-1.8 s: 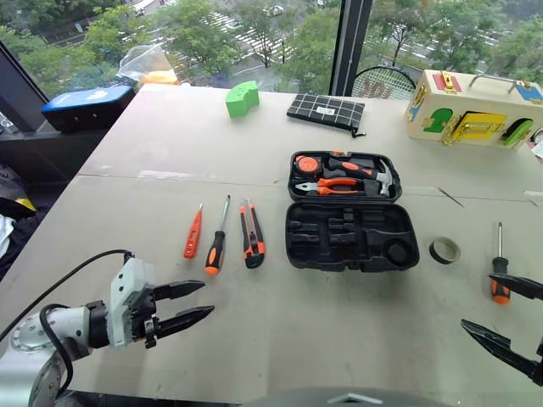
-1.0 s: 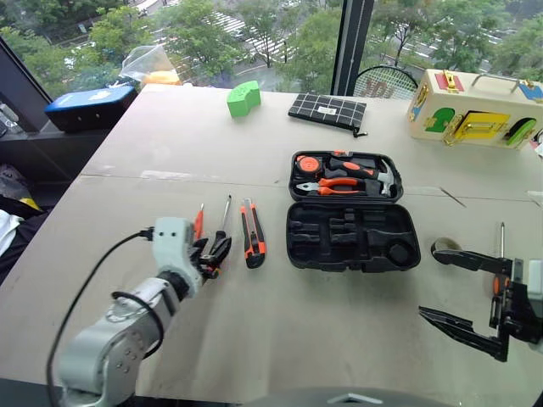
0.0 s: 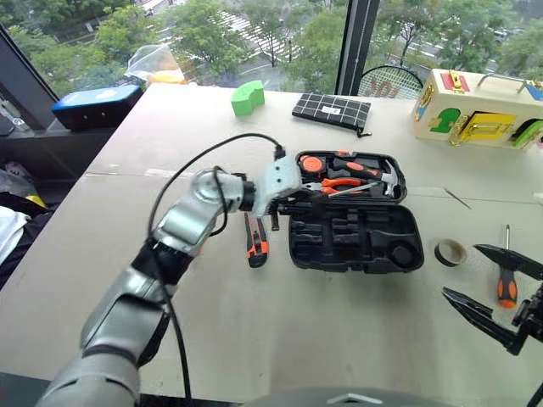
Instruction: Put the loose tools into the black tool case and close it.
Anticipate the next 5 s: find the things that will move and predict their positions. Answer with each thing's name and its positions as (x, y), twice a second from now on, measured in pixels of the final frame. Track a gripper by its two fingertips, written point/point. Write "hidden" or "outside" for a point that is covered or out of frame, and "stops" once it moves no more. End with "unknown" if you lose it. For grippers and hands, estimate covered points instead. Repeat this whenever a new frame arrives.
black tool case: (355, 214) (352, 212) (348, 205) (346, 202) (348, 202) (346, 202) (348, 202) (344, 202) stops
black and orange screwdriver: (323, 198) (330, 210) (326, 201) (324, 198) (326, 199) (324, 199) (329, 200) (326, 200) stops
black and orange screwdriver: (507, 275) (506, 274) (506, 275) (507, 275) (509, 276) (507, 275) (512, 277) (425, 229) (360, 201) (366, 214) (365, 214)
left gripper: (323, 195)/(327, 202) (323, 208)/(325, 215) (318, 201)/(320, 208) (340, 184)/(348, 193) (335, 193)/(338, 199) (347, 180)/(351, 192) (352, 201)/(354, 240) (297, 218)/(302, 259) (253, 227)/(264, 265) (249, 225)/(264, 264) (251, 222)/(265, 262)
right gripper: (473, 246)/(442, 289) (495, 241)/(461, 286) (493, 233)/(460, 280) (489, 234)/(453, 279) (483, 235)/(446, 276) (515, 240)/(469, 265) (516, 259)/(495, 282) (420, 222)/(413, 236) (358, 199)/(357, 206) (375, 212)/(373, 220) (371, 199)/(370, 205)

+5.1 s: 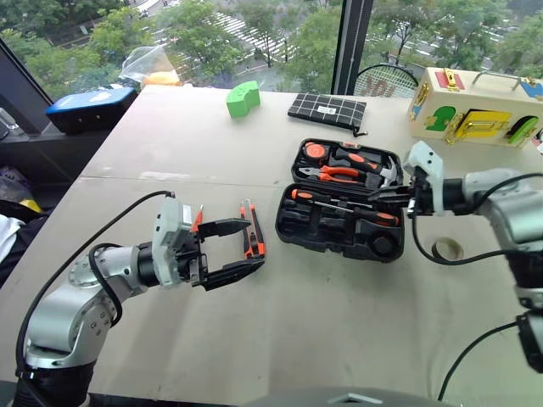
orange voltage tester pen: (195, 232) (193, 233) (193, 233) (195, 232) (200, 233) (194, 233) (195, 233) (194, 231) (239, 223) (295, 214) (319, 211)
orange and black utility knife: (252, 235) (251, 236) (249, 236) (254, 235) (266, 226) (231, 226) (227, 226) (231, 225) stops
left gripper: (251, 222)/(265, 261) (235, 219)/(257, 246) (192, 232)/(227, 231) (233, 229)/(266, 226) (257, 226)/(271, 227) (221, 221)/(237, 226) (181, 227)/(208, 229) (185, 229)/(201, 228) (233, 221)/(241, 223) (290, 211)/(291, 218) (315, 208)/(313, 216)
right gripper: (369, 196)/(368, 201) (353, 210)/(352, 215) (353, 213)/(345, 262) (377, 220)/(365, 271) (387, 222)/(372, 271) (381, 219)/(366, 266) (377, 214)/(362, 264) (377, 211)/(361, 262) (395, 217)/(374, 265) (418, 225)/(390, 269) (434, 232)/(400, 273)

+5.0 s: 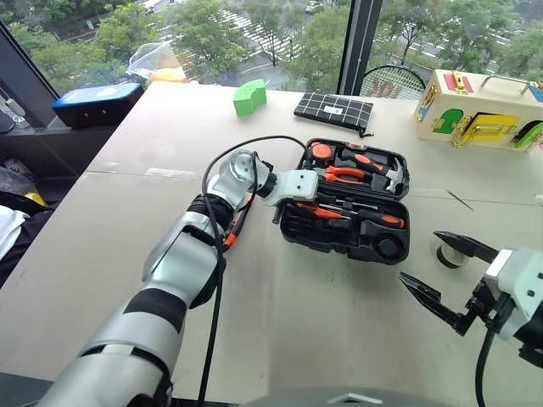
orange and black utility knife: (232, 224) (234, 223) (234, 222) (231, 226) (231, 226) (235, 224) (309, 210) (325, 227) (324, 231) stops
left gripper: (315, 208)/(313, 216) (320, 185)/(320, 191) (331, 191)/(331, 196) (328, 216)/(328, 221) (248, 181)/(269, 187) (227, 225)/(247, 228) (298, 206)/(303, 223) (314, 219)/(311, 236) (323, 187)/(330, 207) (328, 205)/(333, 217) (329, 226)/(329, 231)
right gripper: (434, 232)/(400, 273) (435, 230)/(400, 270) (431, 226)/(396, 267) (429, 228)/(395, 267) (418, 224)/(386, 264) (405, 216)/(378, 259) (433, 235)/(403, 276) (452, 249)/(417, 291) (457, 245)/(420, 286) (453, 240)/(418, 280) (449, 237)/(415, 274)

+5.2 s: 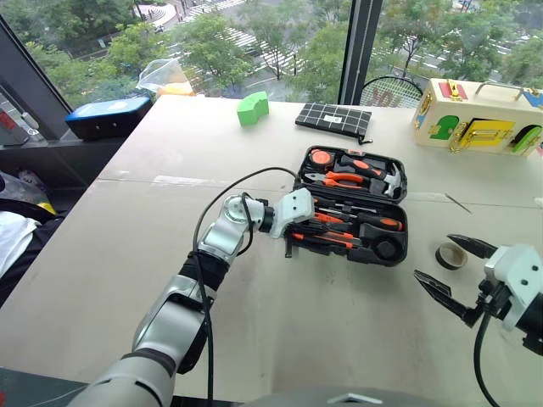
orange and black utility knife: (322, 236) (325, 237) (324, 235) (324, 232) (330, 233) (336, 234) (335, 234) (332, 234) (327, 234) stops
left gripper: (327, 227)/(327, 232) (340, 229)/(340, 234) (323, 220)/(323, 225) (297, 209)/(297, 215) (303, 215)/(303, 221) (313, 218)/(313, 224) (329, 210)/(329, 216) (329, 226)/(329, 231) (323, 229)/(323, 234) (318, 225)/(317, 233) (314, 206)/(314, 228)
right gripper: (447, 236)/(414, 271) (430, 236)/(402, 276) (423, 237)/(397, 280) (420, 239)/(395, 281) (420, 241)/(394, 282) (421, 241)/(394, 282) (422, 241)/(394, 282) (423, 244)/(395, 284) (423, 243)/(395, 283) (427, 242)/(398, 280) (447, 240)/(417, 266)

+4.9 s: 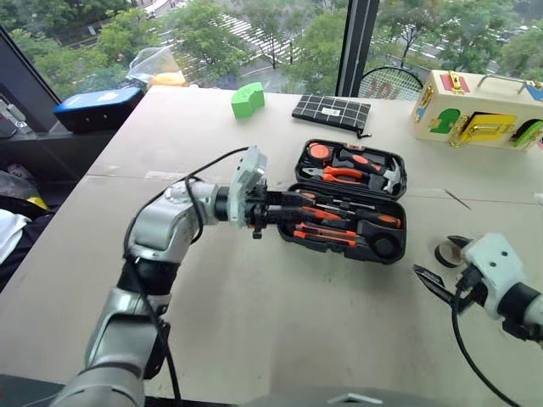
black tool case: (346, 202) (348, 202) (348, 202) (348, 202) (347, 202) (346, 202) (344, 202) (344, 211) (341, 222) (342, 226) (331, 243)
black and orange screwdriver: (326, 199) (327, 199) (327, 199) (327, 199) (327, 199) (326, 199) (325, 199) (323, 209) (320, 218) (319, 217) hidden
black and orange screwdriver: (367, 216) (369, 216) (369, 216) (369, 216) (368, 216) (367, 216) (367, 216) (366, 227) (364, 236) (362, 235) hidden
orange voltage tester pen: (316, 213) (317, 213) (317, 213) (317, 213) (316, 213) (315, 213) (314, 213) (311, 225) (308, 234) (306, 232) hidden
orange and black utility knife: (324, 234) (326, 234) (326, 234) (326, 234) (325, 234) (324, 235) (323, 235) (321, 248) (317, 257) (316, 255) hidden
black tape roll: (451, 254) (451, 255) (422, 249) (394, 243) (387, 244) (386, 246) (385, 248) (385, 261) (383, 271) (381, 270) hidden
left gripper: (315, 200)/(315, 217) (311, 229)/(312, 272) (308, 227)/(309, 268) (304, 225)/(305, 263) (304, 208)/(305, 238) (306, 181)/(305, 198) (310, 164)/(308, 170) (299, 169)/(298, 174) (287, 181)/(286, 186) (279, 186)/(279, 191) (253, 232)/(253, 236)
right gripper: (447, 237)/(413, 266) (446, 252)/(432, 265) (419, 248)/(407, 260) (391, 244)/(382, 256) (390, 226)/(384, 236) (395, 196)/(392, 204) (399, 170)/(399, 176) (402, 179)/(402, 184) (409, 198)/(408, 203) (417, 215)/(415, 220) (388, 286)/(386, 291)

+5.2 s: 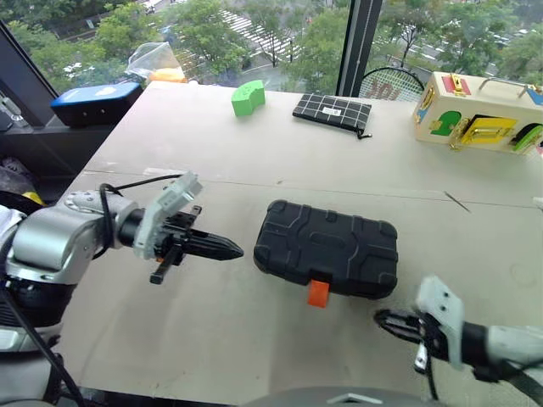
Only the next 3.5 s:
black tool case: (327, 250) (324, 236) (322, 218) (320, 210) (320, 209) (314, 205) stops
left gripper: (243, 250)/(243, 254) (271, 241)/(271, 246) (295, 225)/(295, 229) (305, 218)/(305, 223) (305, 218)/(305, 223) (306, 215)/(306, 220) (306, 217)/(306, 222) (253, 227)/(264, 251)
right gripper: (376, 314)/(375, 319) (364, 281)/(363, 285) (355, 253)/(354, 257) (345, 243)/(345, 247) (334, 241)/(334, 245) (339, 230)/(339, 234) (330, 200)/(329, 204) (413, 226)/(391, 255)

